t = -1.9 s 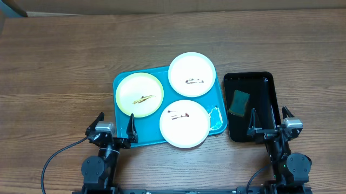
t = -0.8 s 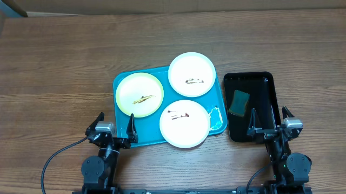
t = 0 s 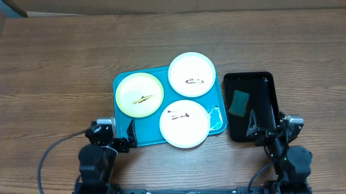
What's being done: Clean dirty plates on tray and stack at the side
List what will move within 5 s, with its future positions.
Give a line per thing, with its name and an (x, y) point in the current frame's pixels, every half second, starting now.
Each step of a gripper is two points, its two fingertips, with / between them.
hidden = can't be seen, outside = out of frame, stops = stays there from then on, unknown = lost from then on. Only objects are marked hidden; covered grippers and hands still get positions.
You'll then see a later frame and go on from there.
robot's left gripper: (105, 120)/(132, 120) (104, 119)/(132, 117) (122, 118)/(148, 113) (146, 132)/(165, 131) (155, 133)/(161, 133) (159, 131)/(159, 131) stops
robot's right gripper: (252, 113)/(279, 114) (252, 105)/(279, 110) (242, 97)/(267, 102) (241, 97)/(265, 103) (240, 97)/(264, 103) (243, 97)/(260, 101) (240, 93)/(256, 96) (237, 102)/(250, 106) (234, 104)/(247, 108) (236, 98)/(248, 102) (235, 104)/(241, 106)

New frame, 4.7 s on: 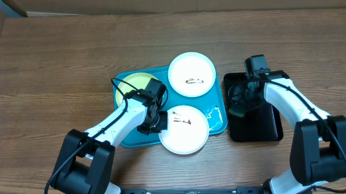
green and yellow sponge: (239, 104) (240, 108) (242, 111) (241, 112) (241, 112) (248, 108) (260, 102) (267, 99) (266, 98) (265, 98) (254, 97)
robot's right gripper: (235, 101)/(246, 105) (238, 107)/(240, 108) (244, 111)/(245, 111) (241, 105)/(242, 106) (243, 113)/(244, 113) (245, 95)/(245, 95) (260, 95)/(261, 95) (270, 96)/(271, 96) (271, 96)/(271, 96) (271, 96)/(271, 96) (262, 93)/(262, 93)

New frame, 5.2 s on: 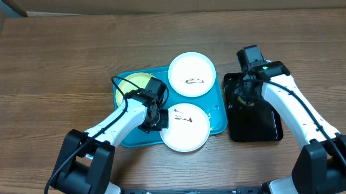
white plate: (185, 127) (185, 127) (185, 127) (185, 127) (185, 127) (184, 126) (183, 124) (176, 120) (167, 106) (170, 88) (170, 88)
green and yellow sponge: (247, 96) (210, 92) (182, 112) (176, 117) (176, 121) (187, 117) (197, 114) (216, 107) (239, 98) (244, 99) (246, 99)
robot's left gripper: (161, 127)/(161, 127) (161, 127)/(161, 127) (161, 127)/(161, 127) (161, 126)/(161, 126) (161, 126)/(161, 126) (161, 128)/(161, 128) (162, 128)/(162, 128) (153, 117)/(153, 117) (141, 103)/(141, 103) (152, 88)/(152, 88) (151, 86)/(151, 86)
robot's right gripper: (249, 93)/(249, 93) (211, 93)/(211, 93) (182, 114)/(183, 114) (177, 118)/(177, 118) (174, 123)/(174, 123) (182, 122)/(182, 122) (200, 120)/(200, 120) (211, 104)/(211, 104) (249, 96)/(249, 96) (247, 100)/(247, 100) (247, 101)/(247, 101)

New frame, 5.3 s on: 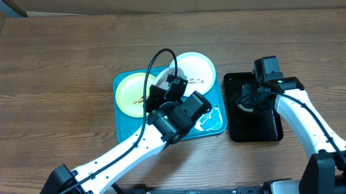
white plate: (170, 87) (162, 96) (155, 96) (141, 93) (108, 91) (74, 93) (80, 99) stops
yellow-green plate: (139, 95) (139, 95) (139, 95) (139, 95) (139, 95) (139, 95) (139, 95) (139, 95) (139, 95) (143, 96) (147, 105)
green and yellow sponge: (247, 99) (245, 102) (241, 104) (239, 103) (241, 100) (242, 101) (242, 102) (243, 103) stops
robot's left gripper: (151, 87)/(151, 87) (138, 93)/(138, 93) (127, 97)/(127, 97) (121, 98)/(121, 98) (73, 101)/(73, 101) (57, 110)/(57, 110) (66, 104)/(74, 93) (114, 80)/(127, 77) (115, 81)/(129, 80) (121, 91)/(126, 91) (124, 105)/(124, 105)
robot's right gripper: (250, 100)/(250, 100) (247, 106)/(247, 106) (238, 107)/(239, 107) (240, 107)/(241, 107) (244, 100)/(244, 100) (244, 102)/(244, 102) (244, 103)/(244, 103) (244, 104)/(244, 104) stops

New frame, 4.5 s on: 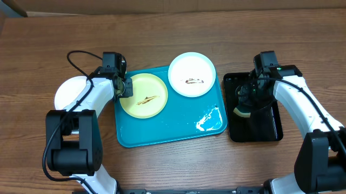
yellow-green plate: (143, 96) (147, 106) (156, 114) (165, 117) (166, 117) (167, 117) (169, 116) (168, 116) (158, 105) (141, 89) (136, 81)
green and yellow sponge: (243, 105) (243, 105) (231, 103) (194, 107) (165, 118) (169, 118) (183, 112) (195, 104) (232, 95) (253, 99) (253, 100)
robot's left gripper: (121, 92)/(125, 91) (124, 106)/(124, 106) (134, 121)/(134, 121) (142, 123)/(142, 123) (142, 123)/(142, 123) (144, 121)/(144, 121) (146, 121)/(146, 121) (145, 121)/(145, 121) (134, 104)/(134, 104) (121, 88)/(121, 88) (121, 84)/(121, 84)
robot's right gripper: (245, 106)/(245, 106) (245, 106)/(245, 106) (238, 103)/(238, 103) (188, 106)/(188, 106) (161, 120)/(162, 120) (170, 122)/(170, 122) (185, 115)/(185, 115) (196, 107)/(196, 107) (239, 95)/(239, 95) (258, 100)/(258, 100) (258, 100)/(258, 100)

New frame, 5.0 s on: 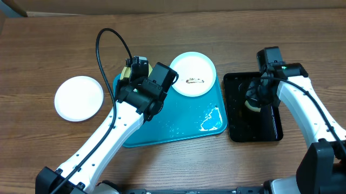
yellow-green plate: (136, 81) (131, 78) (126, 76) (123, 79) (101, 89) (80, 89) (79, 98) stops
robot's left gripper: (121, 84)/(121, 84) (119, 83)/(119, 83) (113, 80)/(113, 80) (110, 81)/(110, 81) (73, 94)/(73, 94) (54, 99)/(54, 99) (58, 105)/(68, 97) (126, 114)/(136, 113) (154, 148)/(154, 148) (153, 155)/(153, 155) (152, 153)/(152, 153)

